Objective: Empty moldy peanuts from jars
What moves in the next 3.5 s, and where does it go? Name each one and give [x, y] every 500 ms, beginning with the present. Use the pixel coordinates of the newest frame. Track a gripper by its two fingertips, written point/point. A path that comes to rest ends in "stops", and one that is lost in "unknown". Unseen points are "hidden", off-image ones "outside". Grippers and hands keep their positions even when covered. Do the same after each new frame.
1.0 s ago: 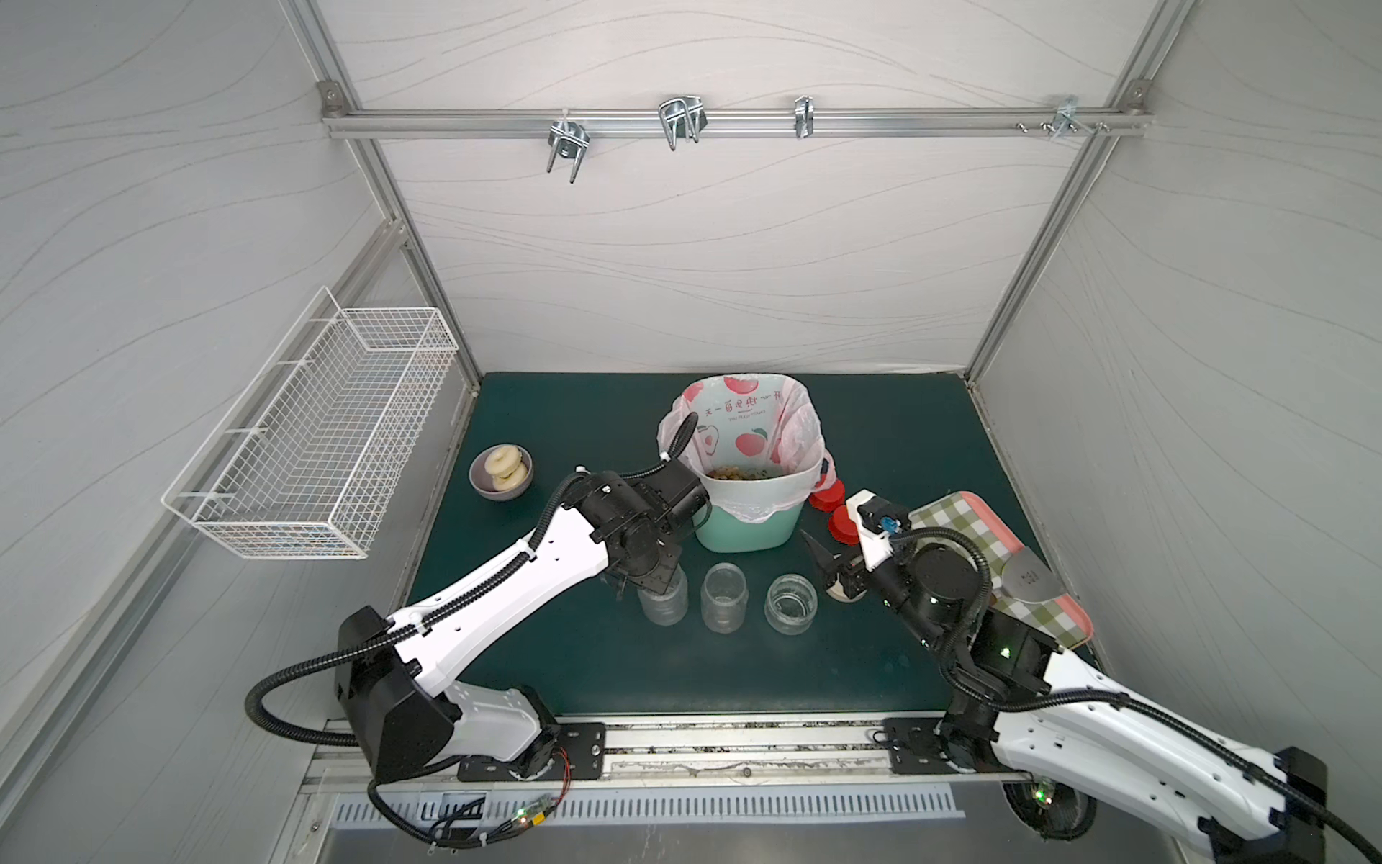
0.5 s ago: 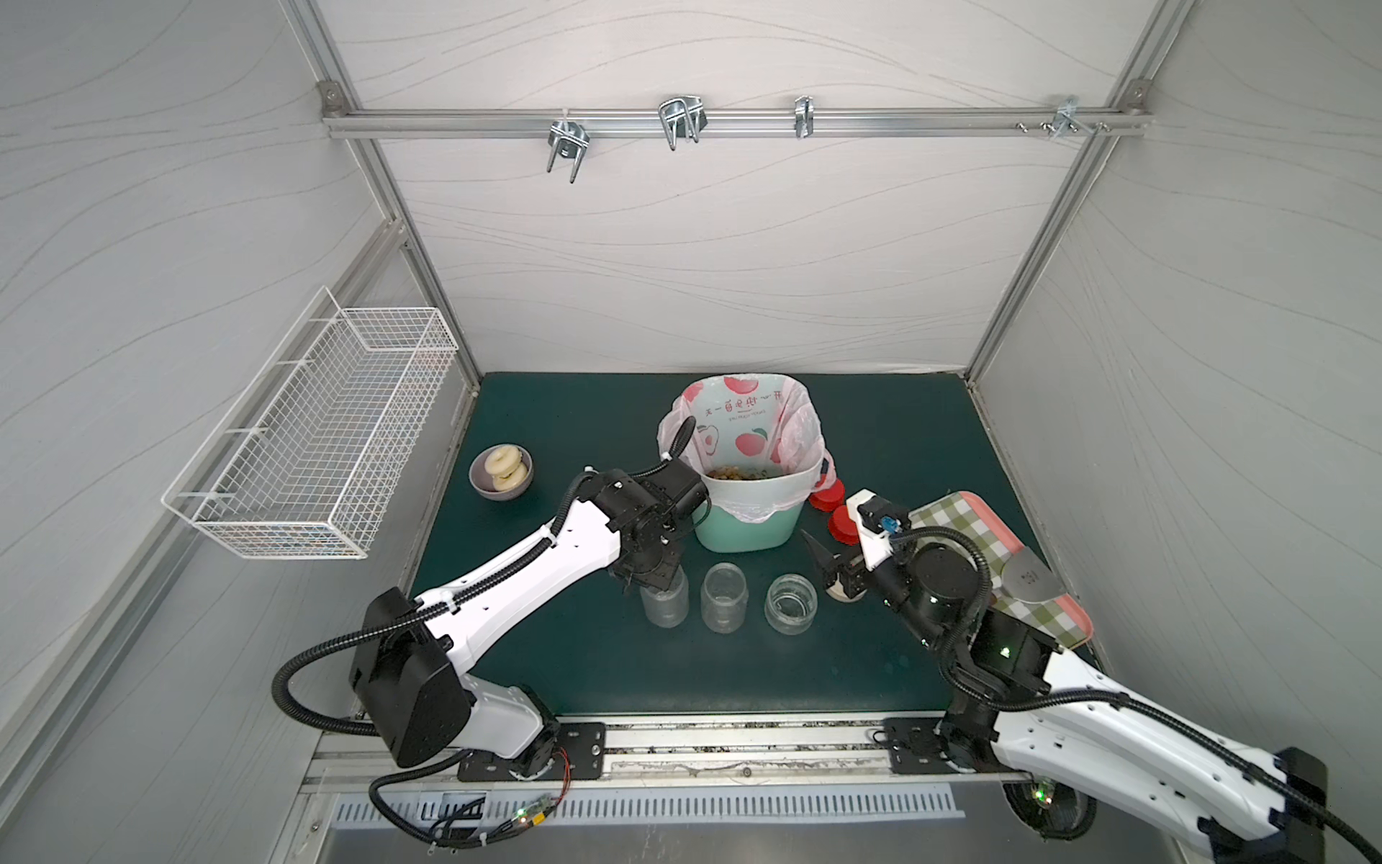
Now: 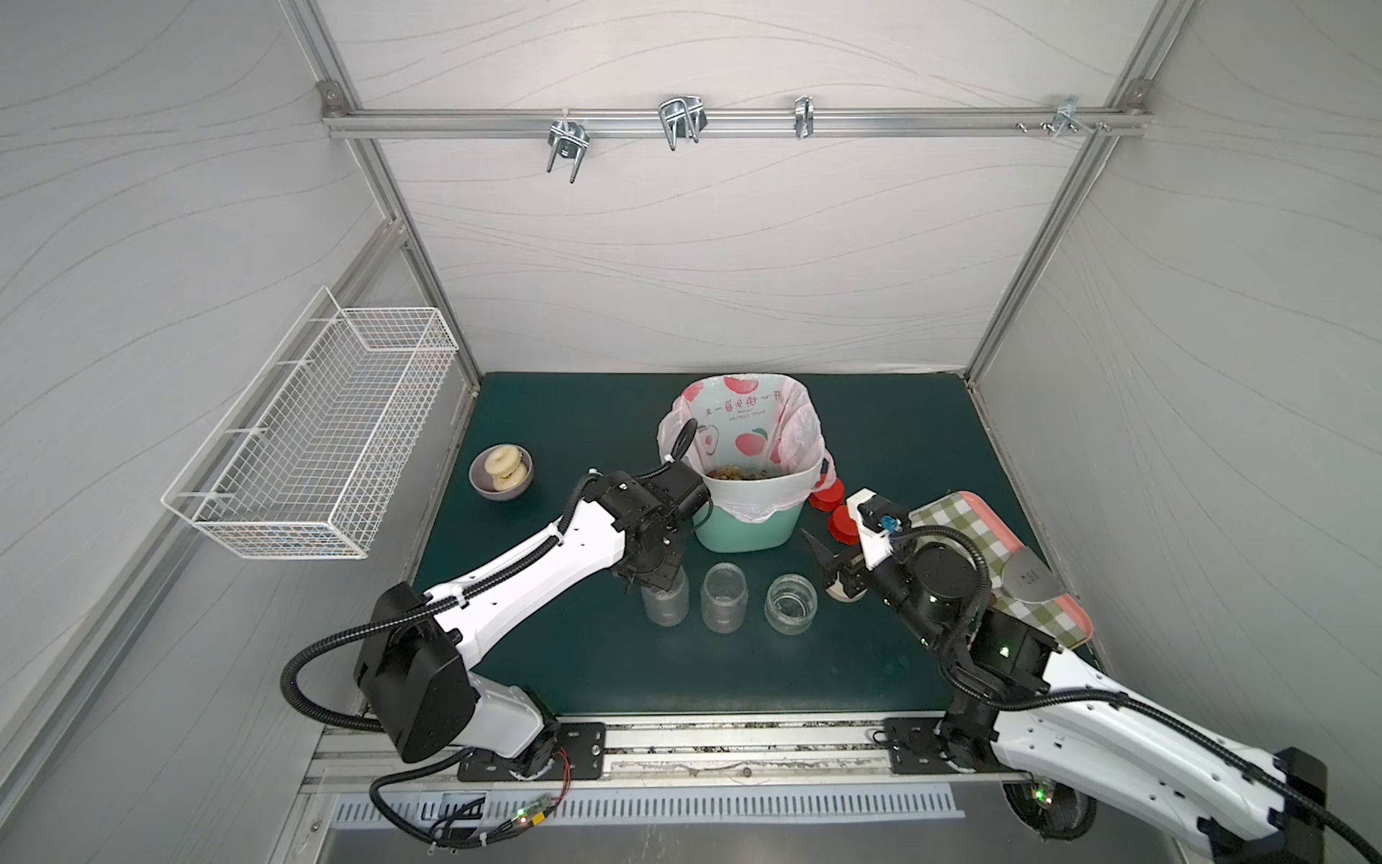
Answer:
left gripper: [643, 581]/[678, 583] [638, 581]/[675, 583] [632, 572]/[665, 576] [586, 517]/[628, 514] [531, 500]/[580, 497] [510, 504]/[560, 499] [518, 512]/[566, 508] [541, 504]/[583, 501]
right gripper: [803, 534]/[842, 521] [803, 534]/[842, 521] [803, 534]/[842, 521] [874, 502]/[922, 502] [925, 495]/[971, 495] [917, 498]/[961, 496] [908, 497]/[950, 495] [890, 497]/[927, 495]

